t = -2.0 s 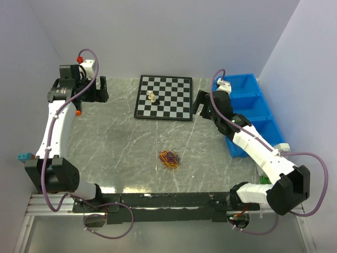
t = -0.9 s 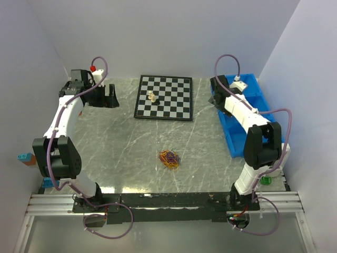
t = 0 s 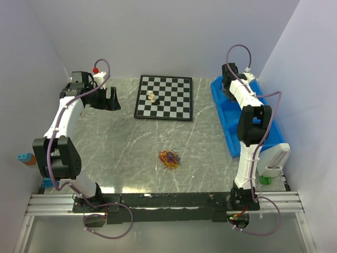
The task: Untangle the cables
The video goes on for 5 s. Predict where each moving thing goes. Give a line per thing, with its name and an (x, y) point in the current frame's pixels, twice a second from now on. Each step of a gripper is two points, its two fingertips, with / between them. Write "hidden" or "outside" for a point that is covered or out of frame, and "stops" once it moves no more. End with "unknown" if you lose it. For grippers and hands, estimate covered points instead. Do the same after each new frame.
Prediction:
blue three-compartment bin: (247, 114) (245, 110) (217, 104) (211, 113) (206, 122) (202, 130) (198, 146) (188, 145) (170, 138) (165, 136) (165, 136)
orange, yellow and red cable bundle: (169, 159) (169, 159) (169, 159) (169, 159) (169, 159) (169, 159) (167, 176) (166, 180) stops
dark purple cable: (172, 158) (172, 158) (172, 158) (172, 158) (172, 158) (172, 158) (169, 175) (169, 178) stops
light purple cable: (171, 158) (171, 158) (171, 158) (171, 158) (171, 158) (171, 158) (169, 174) (168, 178) stops
robot's left gripper: (106, 106)/(120, 108) (105, 106)/(119, 109) (104, 108)/(119, 112) (103, 109)/(118, 113) (112, 111)/(126, 116) (109, 109)/(124, 115) (105, 110)/(121, 117) (104, 111)/(120, 118) (103, 115)/(119, 121) (104, 117)/(120, 123) (106, 129)/(121, 135)
robot's right gripper: (229, 96)/(235, 101) (227, 99)/(230, 102) (205, 96)/(209, 98) (191, 112)/(195, 113) (186, 124)/(190, 124) (186, 130)/(190, 130) (181, 147)/(185, 147) (172, 149)/(177, 148) (152, 143)/(156, 142) (144, 143)/(153, 141) (167, 130)/(180, 130)

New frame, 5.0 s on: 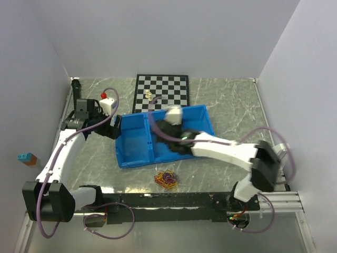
robot's left gripper: (106, 127)/(121, 134) (110, 134)/(124, 140) (113, 128)/(124, 133) (115, 124)/(126, 129) (112, 120)/(127, 126) (133, 139)/(143, 153) (156, 164)/(160, 180) (159, 172)/(161, 179) (159, 171)/(161, 176) (159, 170)/(160, 176) (159, 169)/(159, 169)
robot's right gripper: (160, 133)/(174, 132) (202, 127)/(215, 131) (207, 138)/(216, 140) (208, 143)/(215, 145) (205, 143)/(219, 147) (183, 172)/(193, 170) (184, 173)/(193, 171) (184, 173)/(191, 172) (178, 179)/(184, 177) (178, 178)/(179, 178) (181, 174)/(181, 174)

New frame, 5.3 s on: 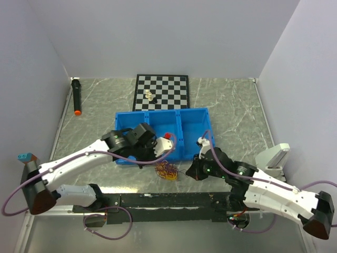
orange, yellow and red cable bundle: (166, 171) (142, 149) (71, 117) (134, 134) (150, 164) (161, 176) stops
dark purple cable: (171, 170) (173, 165) (186, 183) (185, 180) (175, 160) (172, 150) (172, 143) (168, 145) (168, 142) stops
light purple cable: (168, 169) (168, 163) (183, 186) (185, 185) (176, 166) (173, 156) (172, 154) (167, 160) (167, 152) stops
robot's left gripper: (152, 164)/(152, 164) (131, 127)/(131, 127) (70, 76)/(70, 76) (113, 100)/(113, 100) (143, 146)/(143, 146) (152, 149)/(153, 168) (157, 136)/(161, 155) (160, 152)/(160, 162) (162, 148)/(163, 166) (159, 159)/(159, 163) (159, 156)/(159, 156)
robot's right gripper: (187, 173)/(187, 173) (197, 174)/(197, 174) (207, 179)/(207, 179) (193, 154)/(193, 154) (186, 137)/(186, 137) (179, 133)/(179, 133) (179, 123)/(179, 123) (177, 124)/(177, 124) stops

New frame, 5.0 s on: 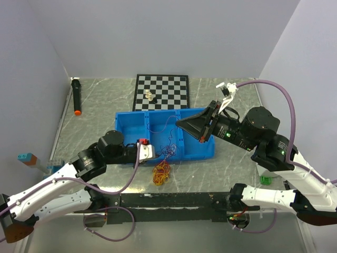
dark purple cable: (167, 141) (182, 132) (210, 118) (256, 98) (286, 78) (250, 84) (222, 94) (206, 92) (202, 103) (199, 118) (195, 132)
light purple cable: (167, 151) (164, 148) (161, 147) (161, 153) (137, 173) (139, 153) (136, 119) (124, 98) (125, 95) (142, 91) (163, 83)
robot's left gripper: (159, 156)/(159, 156) (150, 155)/(150, 155) (141, 161)/(141, 161) (129, 173)/(129, 173) (123, 177)/(123, 177) (136, 141)/(136, 141) (132, 118)/(132, 118) (115, 91)/(115, 91) (117, 90)/(117, 90) (144, 79)/(144, 79) (160, 75)/(160, 75)
robot's right gripper: (176, 121)/(176, 121) (199, 109)/(199, 109) (255, 83)/(255, 83) (314, 56)/(314, 56) outside (272, 48)/(272, 48) (235, 53)/(235, 53) (225, 61)/(225, 61) (215, 72)/(215, 72) (206, 102)/(206, 102) (201, 127)/(201, 127)

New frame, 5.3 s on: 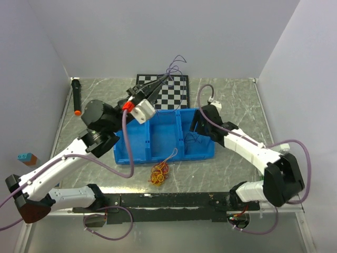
light purple cable: (174, 79) (188, 80) (198, 92) (200, 121) (195, 134) stops
robot's left gripper: (169, 76)/(169, 76) (182, 79)/(182, 79) (195, 92)/(195, 92) (195, 114)/(195, 114) (191, 118)/(192, 133) (164, 141)/(163, 157) (162, 166)/(157, 177) (159, 175)/(155, 181) (161, 171)/(158, 180) (160, 176)/(159, 178) (159, 170)/(159, 170)
robot's right gripper: (192, 126)/(204, 130) (210, 114)/(224, 121) (224, 118)/(236, 126) (228, 118)/(239, 127) (225, 119)/(236, 127) (196, 139)/(209, 141) (183, 150)/(194, 149) (180, 152)/(191, 150) stops

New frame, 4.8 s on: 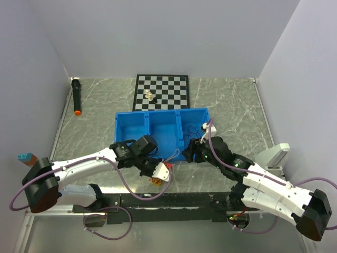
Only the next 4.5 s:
orange, yellow and red cable bundle: (159, 173) (165, 172) (159, 175) (146, 181) (145, 180) (143, 183) (143, 183) (144, 180) (152, 176) (161, 178)
robot's left gripper: (159, 176)/(159, 176) (163, 160)/(163, 160) (151, 162)/(151, 162) (136, 175)/(136, 175) (136, 174)/(136, 174) (138, 170)/(138, 170) (138, 169)/(138, 169) (139, 167)/(139, 167) (137, 148)/(137, 148) (113, 111)/(113, 111)
robot's right gripper: (182, 152)/(192, 150) (179, 154)/(188, 151) (169, 167)/(178, 161) (164, 180)/(173, 170) (153, 178)/(160, 169) (149, 181)/(153, 174) (148, 183)/(150, 177) (147, 179)/(147, 179) (162, 175)/(162, 175) (186, 180)/(186, 180)

